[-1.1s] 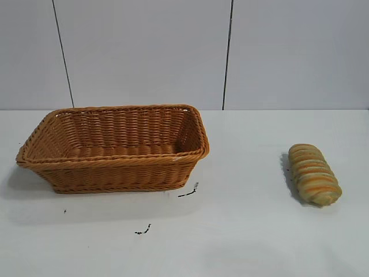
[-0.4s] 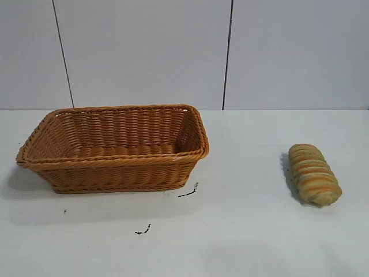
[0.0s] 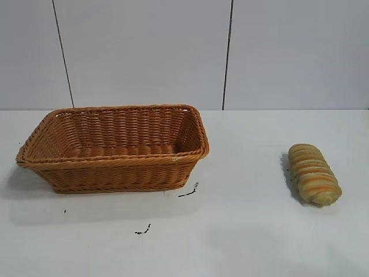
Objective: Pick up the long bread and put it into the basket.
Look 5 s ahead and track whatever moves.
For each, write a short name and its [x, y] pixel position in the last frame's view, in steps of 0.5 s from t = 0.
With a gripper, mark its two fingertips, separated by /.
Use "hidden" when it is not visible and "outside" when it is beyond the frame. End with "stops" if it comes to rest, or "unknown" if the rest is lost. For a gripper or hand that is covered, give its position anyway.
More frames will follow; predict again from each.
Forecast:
long striped bread loaf: [314, 174] [314, 174] [314, 174] [314, 174] [314, 174] [313, 174] [312, 175] [312, 175] [313, 172] [314, 129] [250, 77]
black robot gripper: outside outside [323, 104]/[368, 105] [310, 126]/[357, 128] [295, 151]/[345, 154] [282, 167]/[334, 169] [276, 168]/[328, 169] [279, 169]/[330, 170] [288, 174]/[330, 171] [300, 130]/[324, 123] [238, 80]/[259, 74]

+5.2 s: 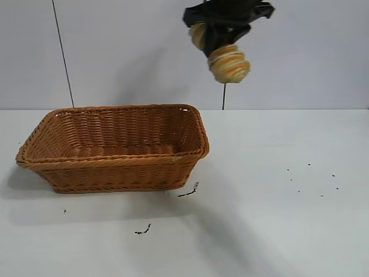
long striped bread loaf: [220, 53] [163, 94] [119, 126] [111, 143] [103, 159] stops
black robot gripper: [209, 56]/[227, 50] [154, 102]/[166, 95] [111, 138]/[119, 131] [108, 146]/[116, 138] [103, 135]/[111, 128] [125, 109]/[138, 105] [181, 100]/[207, 98] [238, 92]/[277, 92] [272, 87]/[319, 88] outside outside

